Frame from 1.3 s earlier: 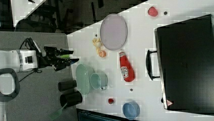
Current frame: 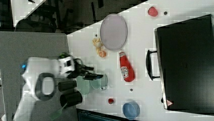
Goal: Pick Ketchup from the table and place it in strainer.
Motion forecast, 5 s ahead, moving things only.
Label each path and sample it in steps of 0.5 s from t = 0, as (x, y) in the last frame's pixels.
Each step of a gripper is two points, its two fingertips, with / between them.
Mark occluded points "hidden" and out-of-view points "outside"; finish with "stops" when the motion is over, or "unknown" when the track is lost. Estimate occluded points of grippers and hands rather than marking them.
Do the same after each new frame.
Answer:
red ketchup bottle: (126, 68) (126, 68) (126, 68) (125, 68) (116, 69) (107, 69) (97, 70) (80, 72) (72, 75) (72, 78) (78, 81)
black robot gripper: (103, 76)/(94, 69) (113, 70)/(106, 67) (123, 69)/(118, 68) (131, 71)/(127, 70) (123, 73)/(118, 72) (114, 75)/(109, 74) (104, 77)/(99, 76) (88, 78)/(84, 78) (79, 81)/(76, 80) (77, 84)/(75, 84) (83, 87)/(80, 86)

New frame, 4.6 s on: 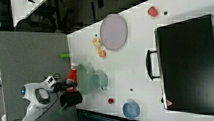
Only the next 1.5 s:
red ketchup bottle: (73, 79) (79, 81) (83, 82) (85, 81)
black robot gripper: (77, 85)/(75, 84) (84, 87)/(81, 86) (80, 86)/(76, 83) (67, 81)/(60, 77)

